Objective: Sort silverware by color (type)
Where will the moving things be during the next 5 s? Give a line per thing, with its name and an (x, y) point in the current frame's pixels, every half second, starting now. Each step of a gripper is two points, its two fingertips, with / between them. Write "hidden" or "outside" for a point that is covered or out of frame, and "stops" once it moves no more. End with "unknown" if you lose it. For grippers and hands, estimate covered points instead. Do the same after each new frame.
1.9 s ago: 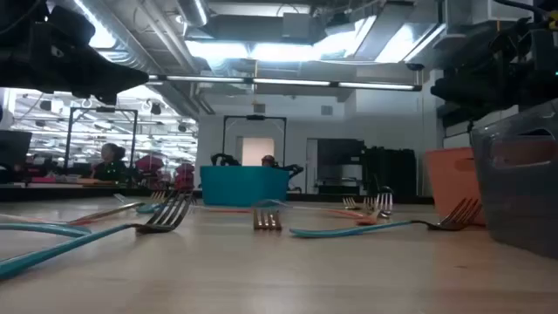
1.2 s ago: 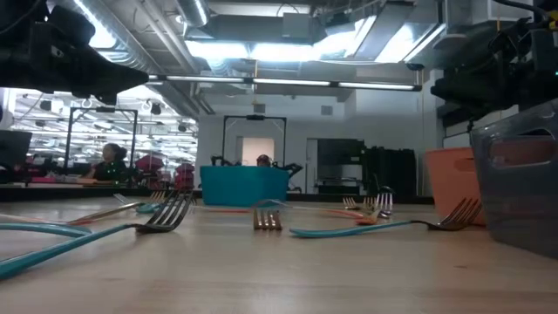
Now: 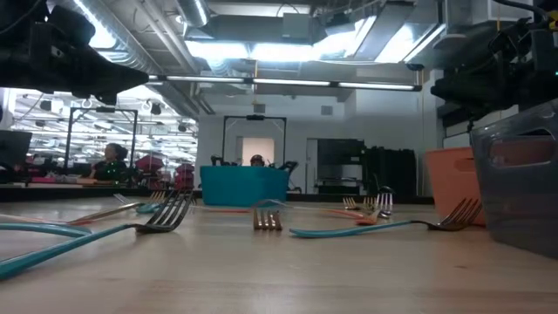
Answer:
robot's right gripper: (437, 88)/(434, 93) (437, 87)/(434, 92) (433, 88)/(431, 93) (435, 71)/(430, 91) (444, 36)/(433, 63) outside/(429, 12) outside outside (319, 30)/(298, 58) (352, 94)/(315, 111) (380, 187)/(334, 185)

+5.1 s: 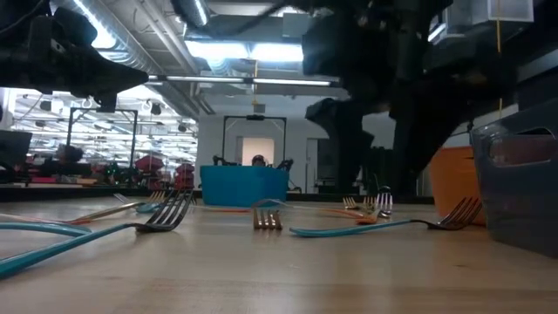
teal-handled fork: (387, 224) (387, 224) (387, 224) (387, 224) (387, 224) (387, 224) (387, 224) (387, 225) (381, 221) (366, 210) (352, 144)
robot's right gripper: (384, 201)/(337, 197) (400, 220)/(349, 217) (408, 235)/(356, 232) (404, 236)/(354, 232) (402, 237)/(354, 232) (390, 236)/(360, 232) (382, 235)/(362, 232) (382, 246)/(363, 244) (376, 246)/(366, 244) (362, 230)/(362, 230) (329, 144)/(329, 144)

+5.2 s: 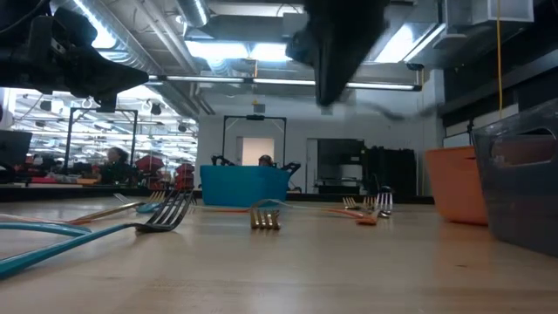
teal-handled fork: (347, 103) hidden hidden hidden hidden hidden (554, 19) hidden hidden hidden hidden
gray plastic basket: (522, 180) (522, 180) (522, 180) (522, 180) (522, 180) hidden hidden hidden (555, 143) stops
robot's right gripper: (320, 94)/(320, 95) (351, 25)/(351, 25) outside outside outside outside outside outside outside outside outside/(550, 56)

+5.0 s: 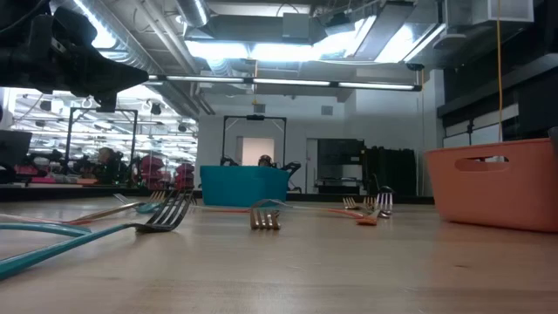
orange-handled fork: (309, 208) (309, 208) (309, 208) (309, 208) (309, 208) (309, 208) (309, 208) (309, 208) (309, 208) (311, 191) (308, 151)
robot's right gripper: outside/(550, 56) (471, 91)/(452, 87) (363, 111)/(358, 110) (301, 137)/(303, 138) (280, 183)/(284, 181) (278, 198)/(282, 194) (276, 199)/(281, 196) (278, 214)/(283, 211) (281, 213)/(281, 213) (290, 191)/(290, 191) (291, 143)/(291, 143)

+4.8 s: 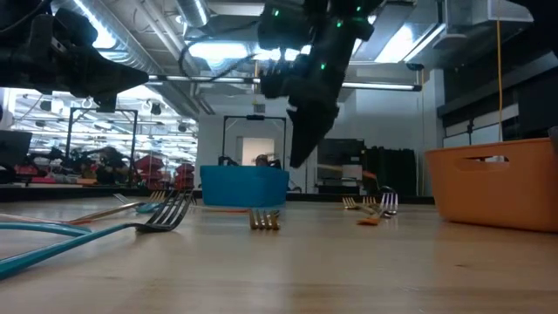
orange-handled fork: (316, 166) (297, 129) (270, 109) (262, 133) hidden hidden hidden hidden hidden hidden hidden
robot's left gripper: (148, 78)/(148, 78) (148, 78)/(148, 78) (148, 78)/(148, 78) (148, 78)/(148, 78) (148, 78)/(148, 78) (148, 78)/(148, 78) (148, 78)/(148, 78) (148, 78)/(148, 78) (149, 74)/(149, 74) (152, 71)/(149, 65) (152, 48)/(147, 37)
robot's right gripper: (292, 162)/(292, 162) (276, 121)/(276, 121) (251, 99)/(251, 99) (253, 136)/(253, 136) (256, 145)/(256, 146) (255, 145)/(258, 148) (255, 144)/(258, 147) (255, 144)/(258, 147) (256, 108)/(258, 111) (316, 21)/(317, 25) outside

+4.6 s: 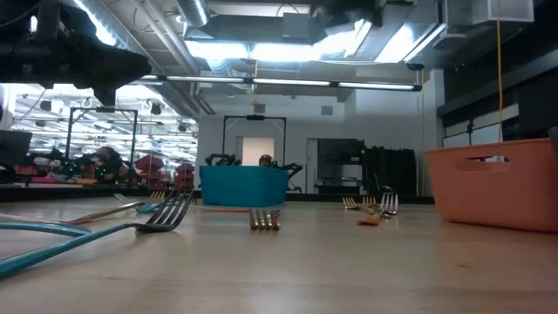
teal-handled fork: (96, 235) (96, 235) (96, 235) (96, 235) (96, 235) (96, 235) (96, 235) (96, 235) (96, 235) (104, 230) (115, 226)
robot's left gripper: (153, 68)/(149, 60) (153, 45)/(148, 33) (190, 32)/(187, 18) (217, 27)/(221, 4) (152, 96)/(170, 74) (114, 190)/(134, 176) (129, 213)/(149, 202) (118, 228)/(138, 218) (117, 235)/(137, 225) (124, 234)/(137, 228) (145, 230)/(147, 229)
robot's right gripper: (335, 2)/(336, 6) outside (396, 10)/(395, 14) (398, 9)/(397, 13) (402, 5)/(400, 10) stops

